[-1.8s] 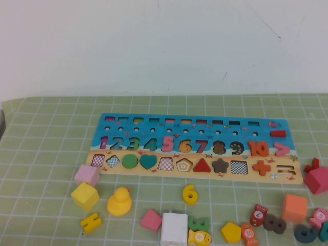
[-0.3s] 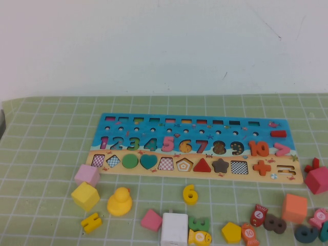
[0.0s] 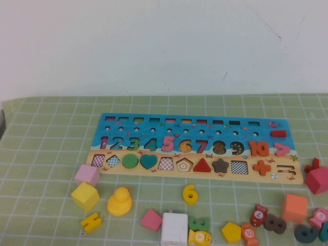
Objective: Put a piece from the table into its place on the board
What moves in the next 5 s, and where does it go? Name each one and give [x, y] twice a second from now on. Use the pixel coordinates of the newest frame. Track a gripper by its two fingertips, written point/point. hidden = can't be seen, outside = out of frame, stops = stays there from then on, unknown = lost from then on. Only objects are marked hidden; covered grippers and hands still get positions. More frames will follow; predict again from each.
yellow number 6 piece: [190, 195] [190, 195] [190, 195] [190, 195] [190, 195] [190, 195] [190, 195] [190, 195] [188, 190] [186, 183] [182, 148]
robot's right gripper: outside outside outside outside outside [214, 169]/[227, 168] [187, 185]/[209, 181] [181, 196]/[203, 191] [181, 196]/[199, 193] [181, 195]/[195, 192] [176, 149]/[189, 146]

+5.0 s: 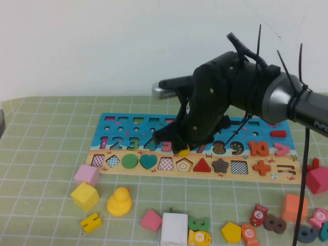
yellow number 6 piece: [182, 148] [189, 142] [188, 142] [186, 144] stops
robot's right gripper: [176, 149]/[189, 146] [187, 140]/[199, 137] [181, 140]/[193, 138] [179, 146]/[191, 144] [174, 146]/[194, 144] [174, 123]/[188, 122] [183, 139]/[183, 139] [177, 128]/[177, 128] [180, 134]/[180, 134] [225, 97]/[225, 97] [278, 27]/[278, 27]

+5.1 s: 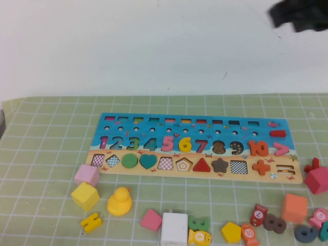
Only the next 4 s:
robot's right gripper: [299, 21]/[299, 21] outside outside outside outside outside outside outside outside

